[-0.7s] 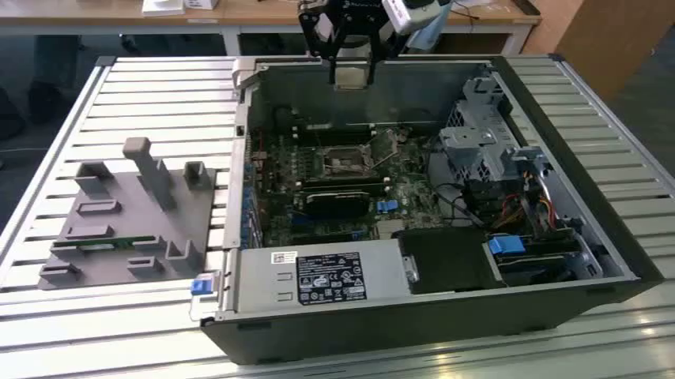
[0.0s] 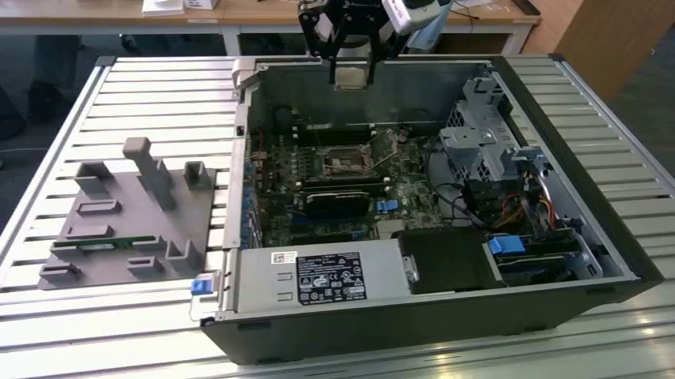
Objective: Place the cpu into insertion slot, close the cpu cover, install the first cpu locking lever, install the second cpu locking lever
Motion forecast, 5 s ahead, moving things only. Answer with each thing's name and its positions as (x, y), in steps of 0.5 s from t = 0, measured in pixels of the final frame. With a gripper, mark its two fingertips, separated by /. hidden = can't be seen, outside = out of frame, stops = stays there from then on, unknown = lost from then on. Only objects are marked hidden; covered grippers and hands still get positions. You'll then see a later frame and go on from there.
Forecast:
gripper: (365, 89)/(334, 89) (365, 90)/(334, 89) (366, 90)/(334, 89) (367, 92)/(335, 88) (368, 93)/(336, 88) (368, 95)/(338, 88) (369, 98)/(339, 90) (369, 100)/(341, 90) stops

